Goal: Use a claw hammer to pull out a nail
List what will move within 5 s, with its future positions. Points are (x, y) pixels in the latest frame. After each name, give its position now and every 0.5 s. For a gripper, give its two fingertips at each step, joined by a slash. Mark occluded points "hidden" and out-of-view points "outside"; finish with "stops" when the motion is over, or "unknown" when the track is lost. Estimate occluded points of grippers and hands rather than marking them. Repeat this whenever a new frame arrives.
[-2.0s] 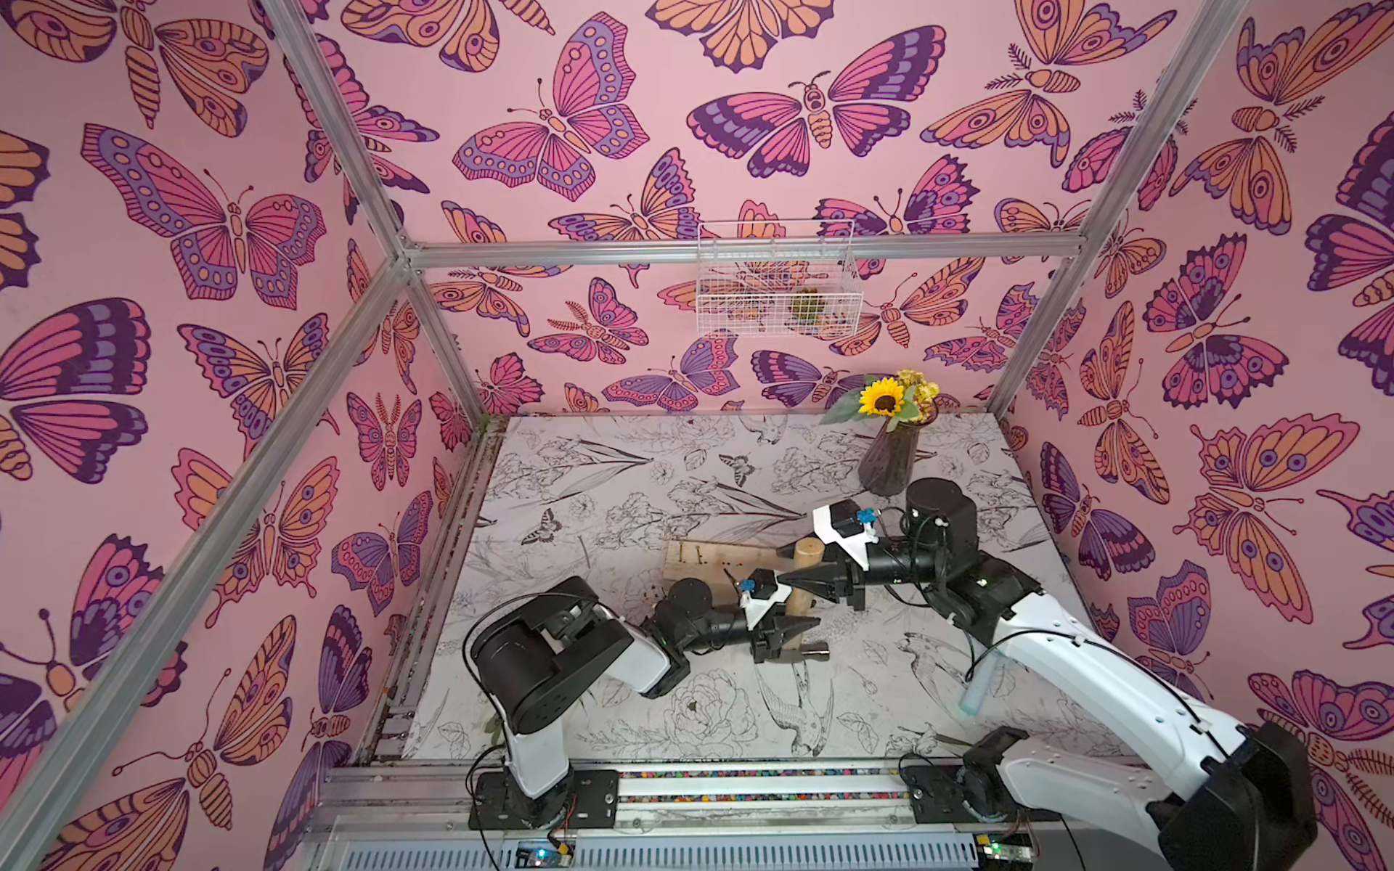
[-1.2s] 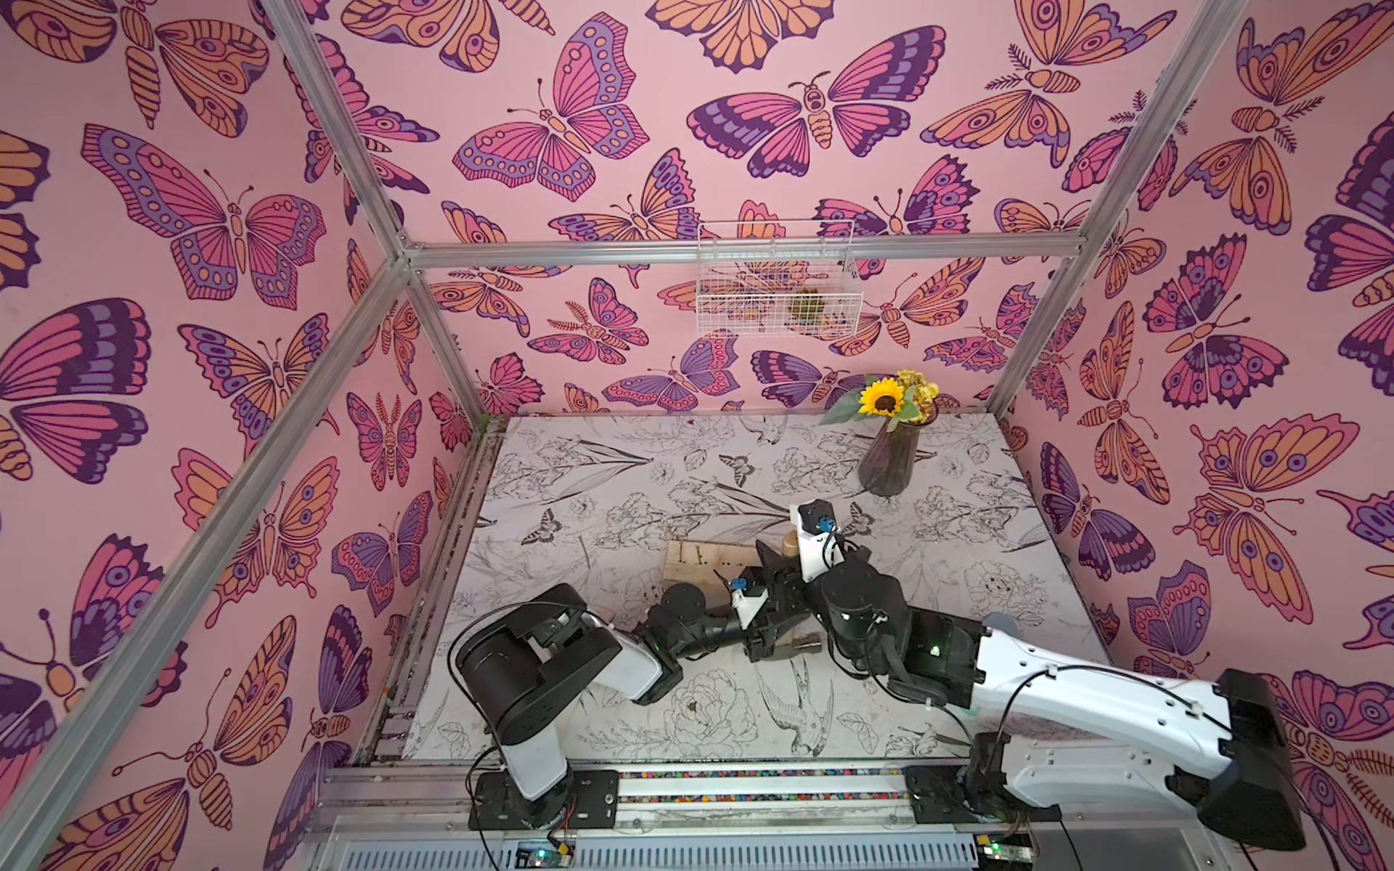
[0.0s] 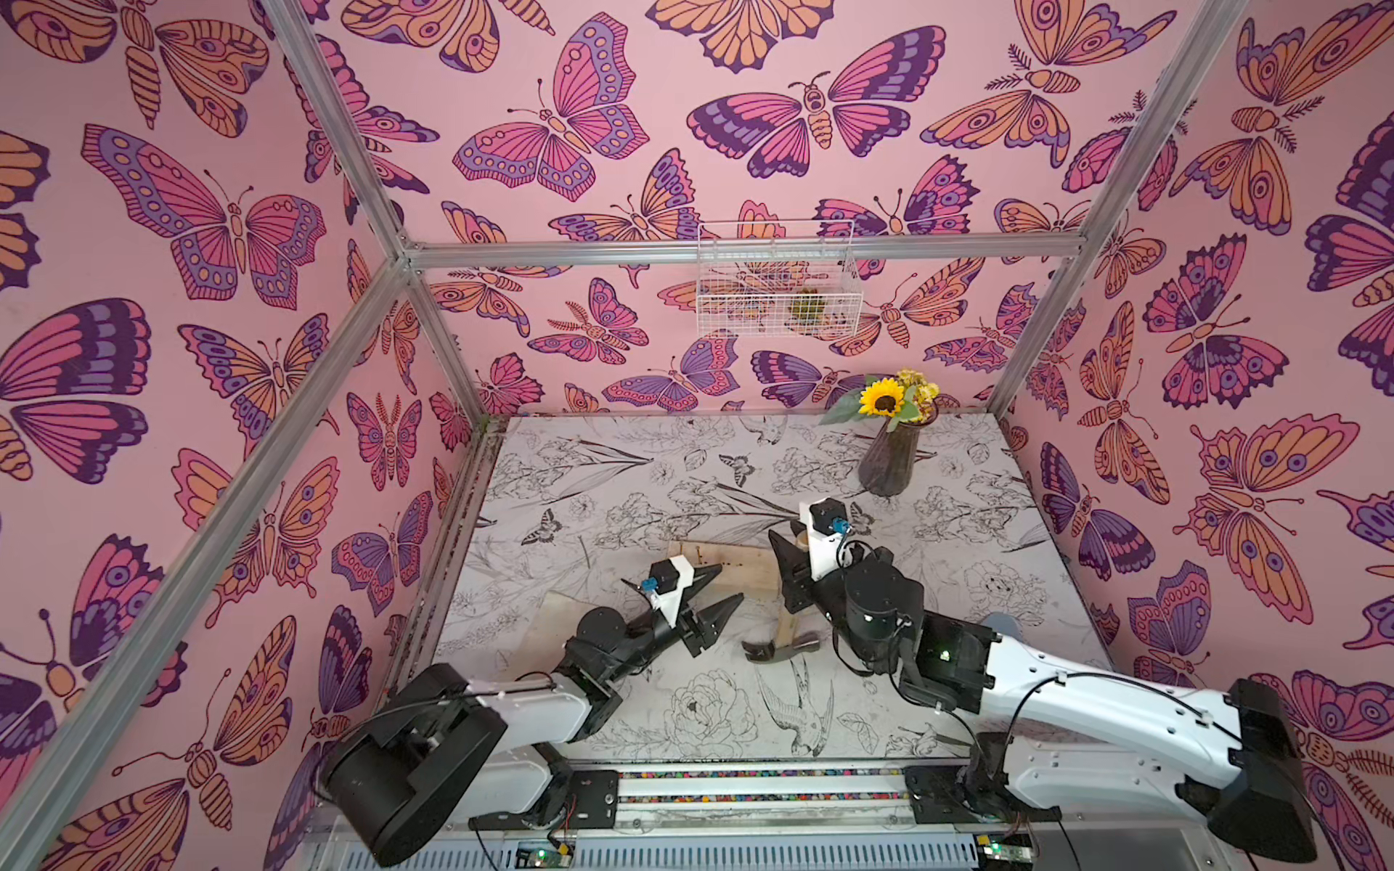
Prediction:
claw hammer with wooden handle: (788, 603) (769, 542) (728, 514) (714, 514) (708, 513) (704, 512) (708, 511) (729, 510) (736, 510) (746, 509) (752, 507)
robot's left gripper: (721, 567)/(742, 594) (641, 539)/(671, 552) (632, 531)/(651, 530) (647, 543)/(662, 541) (658, 547)/(668, 545) (663, 547)/(672, 546) (667, 548)/(674, 547) (670, 560)/(678, 560) (675, 565)/(682, 565) (679, 568)/(685, 569) (676, 588)/(682, 587)
robot's right gripper: (770, 531)/(790, 523) (749, 458)/(772, 450) (687, 440)/(709, 432) (681, 433)/(702, 425) (673, 439)/(693, 430) (666, 438)/(685, 429) (667, 435)/(686, 427) (703, 423)/(724, 419) (720, 425)/(741, 422) (743, 417)/(763, 416) (758, 416)/(777, 417)

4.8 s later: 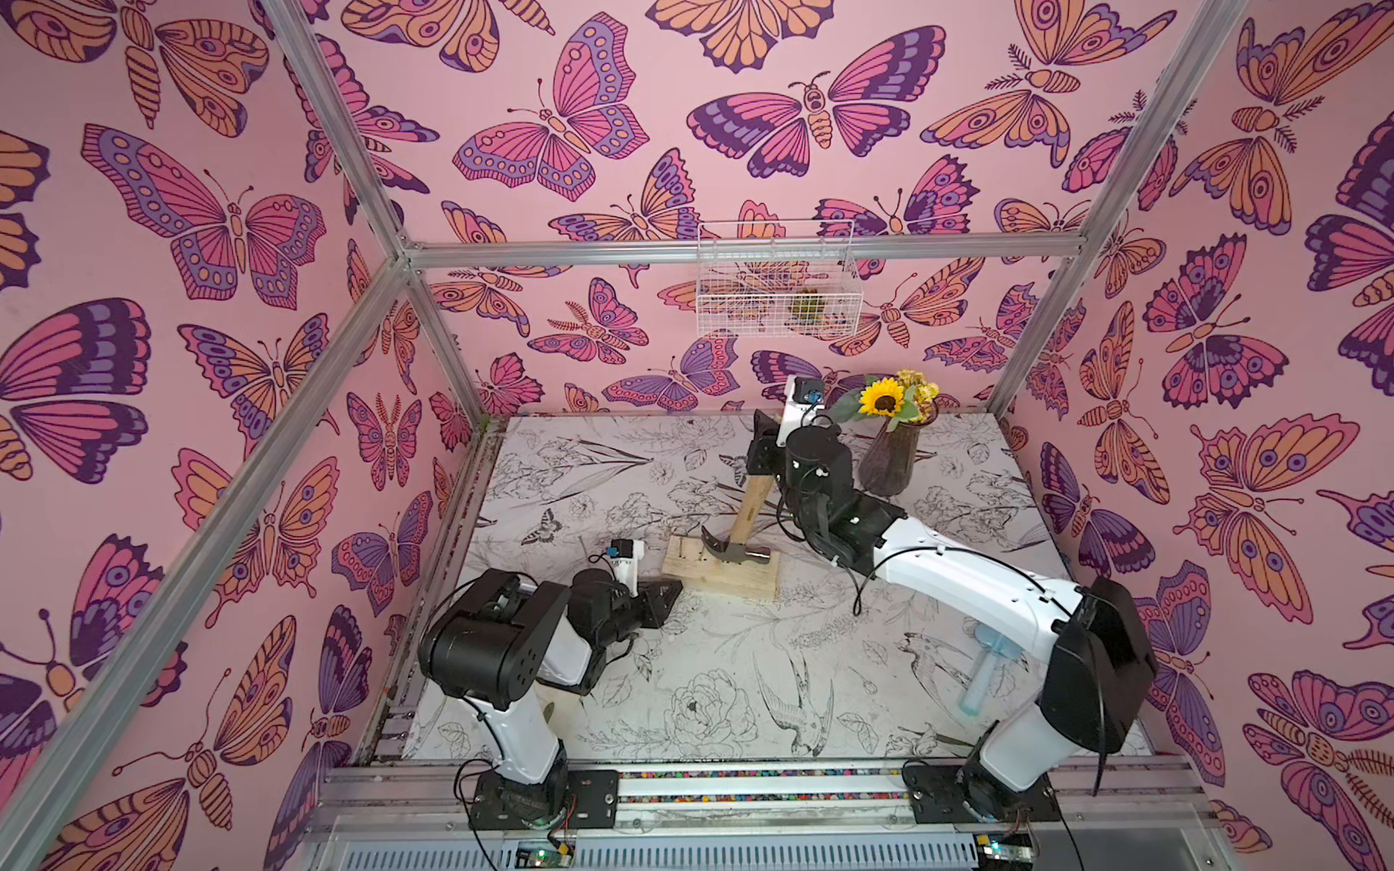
robot's left gripper: (676, 586)/(682, 586) (675, 589)/(682, 588) (668, 565)/(682, 568) (689, 547)/(698, 552) (688, 541)/(698, 548) (699, 550)/(701, 551) (687, 532)/(688, 533) (619, 527)/(621, 527) (612, 553)/(614, 552) (610, 558)/(623, 553) (629, 546)/(640, 540)
robot's right gripper: (754, 415)/(774, 415) (773, 418)/(791, 421) (774, 419)/(792, 423) (776, 418)/(793, 421) (767, 419)/(784, 420) (763, 419)/(780, 419) (762, 420)/(779, 420) (725, 434)/(744, 429) stops

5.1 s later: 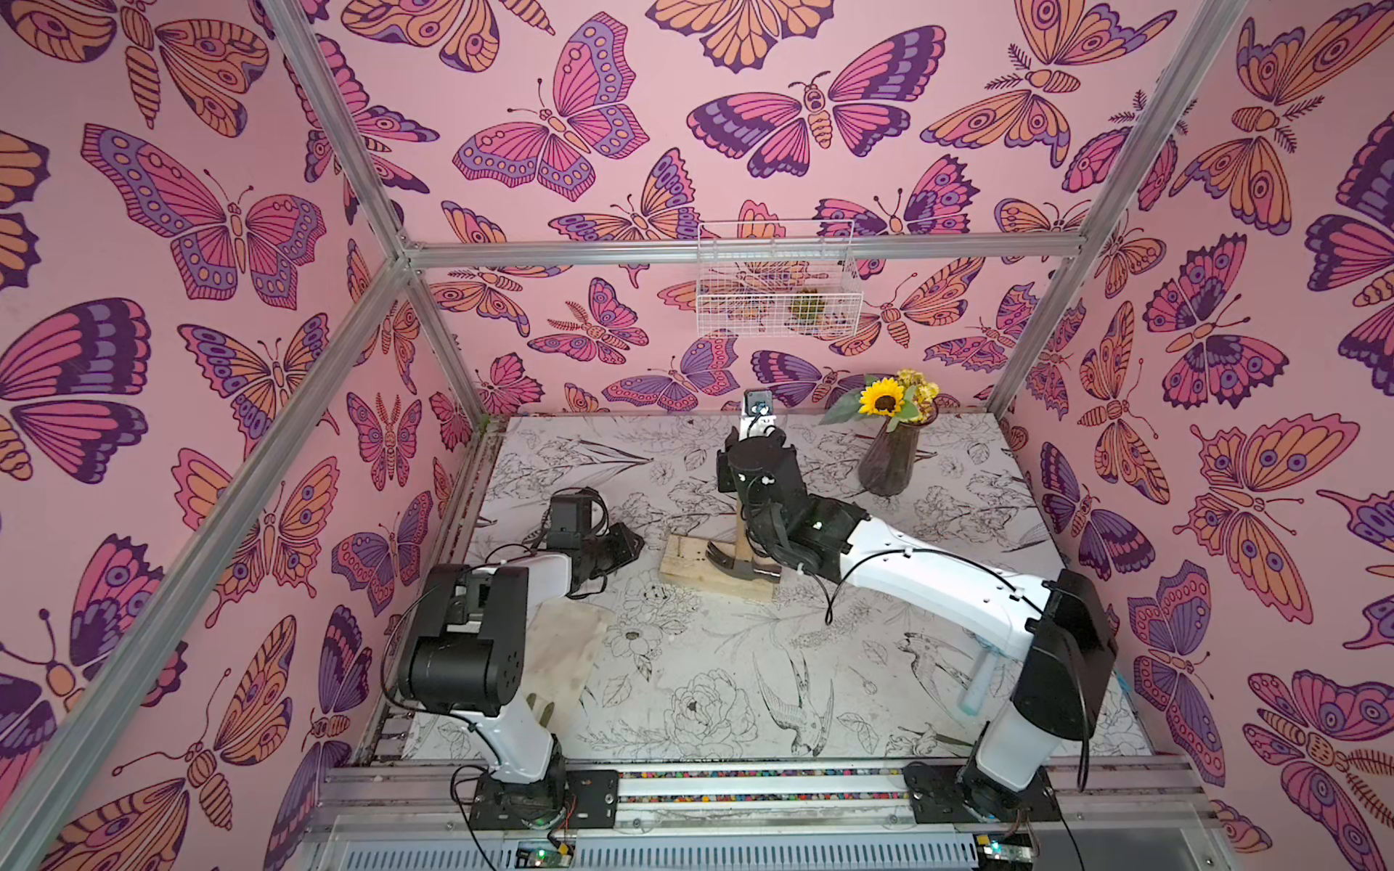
light wooden block: (719, 568) (719, 568) (728, 571) (743, 575) stops
robot's left gripper: (634, 547)/(645, 542) (651, 549)/(657, 546) (667, 565)/(672, 562) (682, 567)/(687, 565) stops
robot's right gripper: (732, 430)/(753, 428) (729, 428)/(751, 426) (720, 432)/(741, 427) (703, 432)/(723, 426) (686, 429)/(705, 421) (679, 428)/(697, 419) (672, 431)/(690, 421) (670, 434)/(688, 423) (671, 433)/(689, 423) (708, 427)/(729, 422) (720, 423)/(740, 420)

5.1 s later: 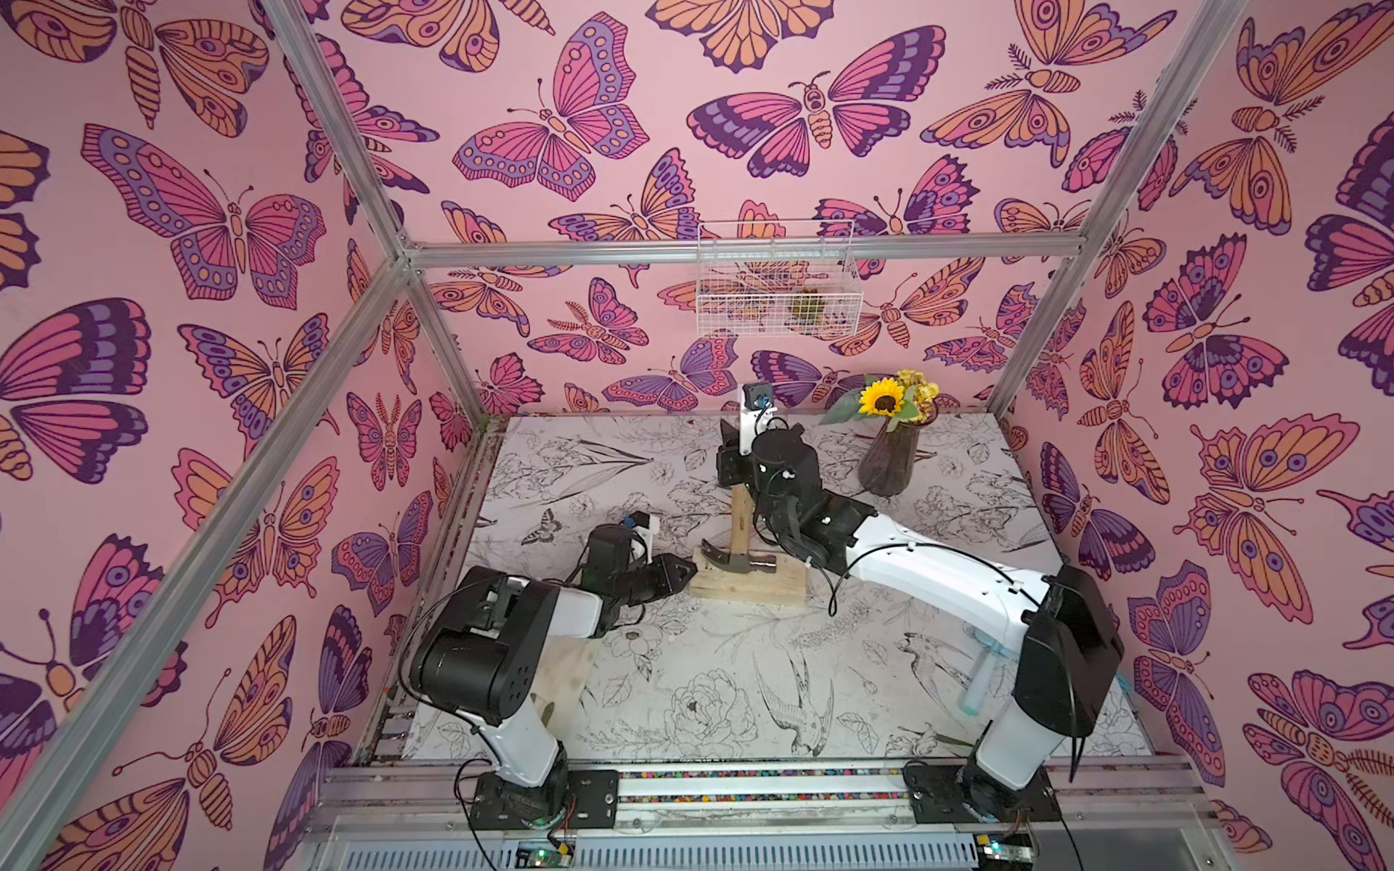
robot's right gripper: (720, 424)/(740, 420) (725, 424)/(744, 420) (740, 423)/(759, 419) (768, 423)/(785, 422) (775, 424)/(791, 424) (759, 423)/(774, 422) (749, 424)/(764, 421) (745, 422)/(760, 419) (744, 425)/(757, 422) (729, 435)/(739, 431) (707, 432)/(714, 426)

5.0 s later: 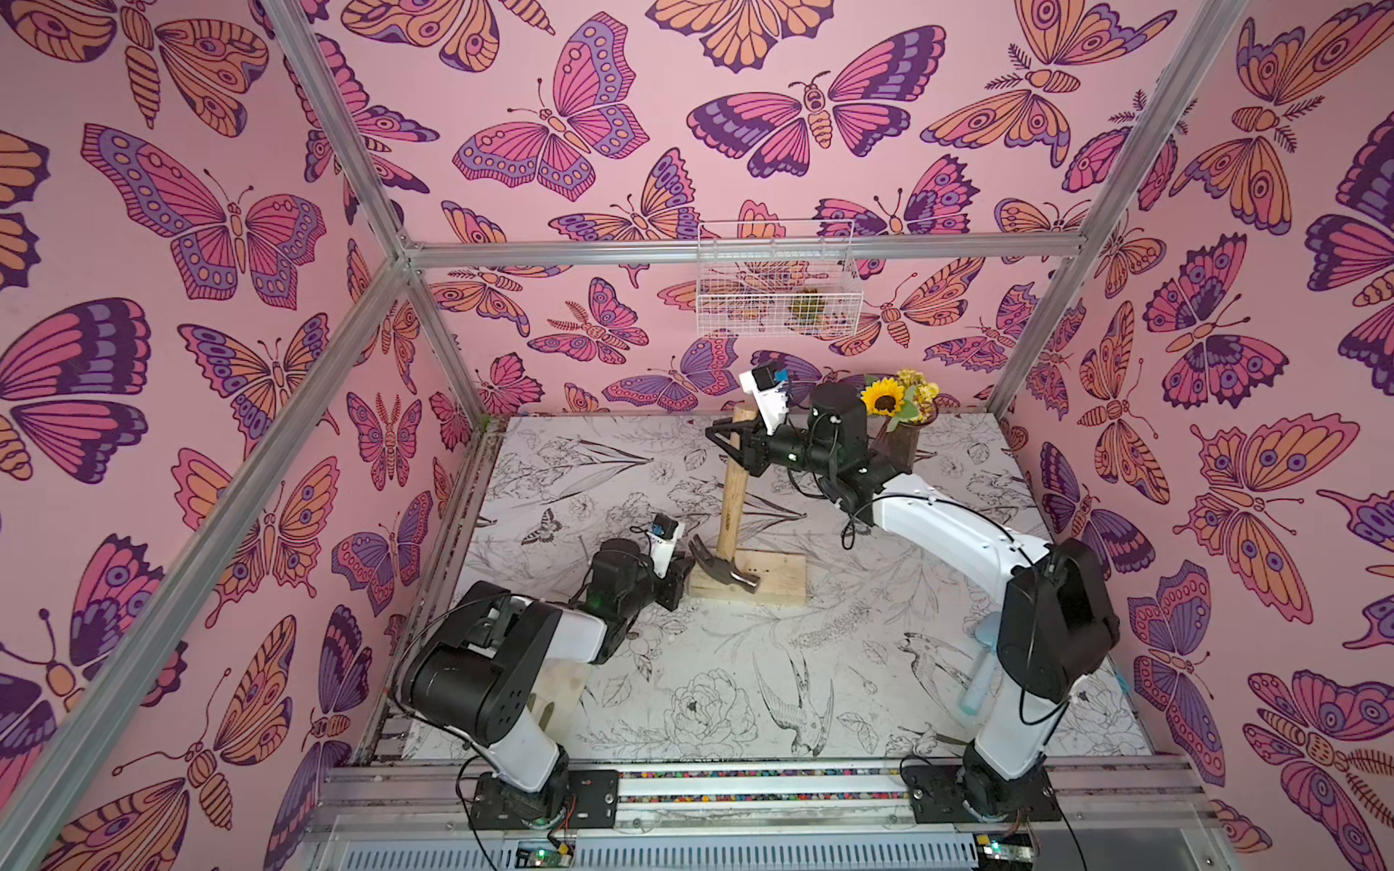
claw hammer with wooden handle: (730, 516) (733, 516) (734, 516) (734, 517) (735, 518) (738, 520) (740, 538) (740, 567) stops
robot's left gripper: (685, 556)/(695, 562) (690, 555)/(699, 561) (690, 551)/(692, 552) (665, 561)/(666, 561) (654, 563)/(669, 560) (677, 548)/(697, 552) (726, 522)/(749, 542) (744, 528)/(757, 543) (750, 543)/(757, 552) stops
robot's right gripper: (707, 432)/(713, 426) (704, 439)/(710, 432) (705, 437)/(710, 430) (708, 441)/(712, 434) (706, 446)/(712, 438) (711, 443)/(718, 436) (712, 452)/(718, 447) (714, 475)/(720, 470) (713, 494)/(717, 486) (722, 490)/(729, 476) (734, 482)/(766, 467)

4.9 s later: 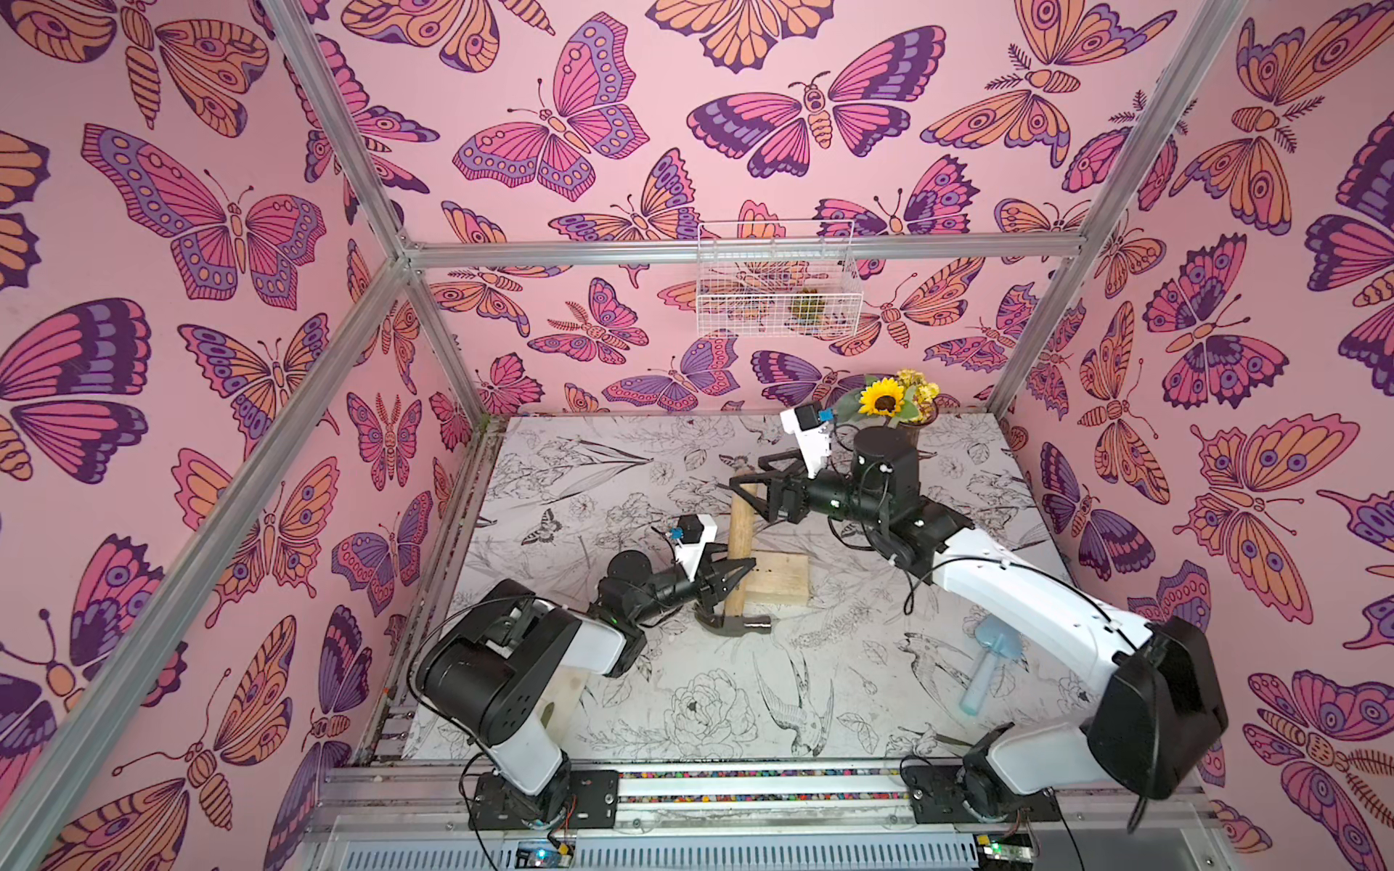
claw hammer with wooden handle: (738, 571) (736, 571) (734, 573) (758, 575) (812, 575) (852, 592) (866, 614) stops
robot's left gripper: (747, 550)/(755, 560) (744, 551)/(752, 562) (744, 550)/(752, 561) (727, 545)/(745, 567) (683, 535)/(708, 555) (638, 525)/(662, 526) (622, 545)/(649, 536) (607, 557)/(646, 541) (591, 560)/(635, 544) (526, 555)/(584, 546) (523, 553)/(577, 544)
robot's right gripper: (731, 483)/(758, 464) (721, 512)/(769, 499) (721, 498)/(755, 493) (724, 498)/(745, 494) (800, 504)/(820, 499) (841, 490)/(859, 488) (831, 528)/(847, 527) (833, 534)/(852, 534) (827, 536)/(866, 536) (886, 523)/(945, 524) (911, 526)/(967, 533)

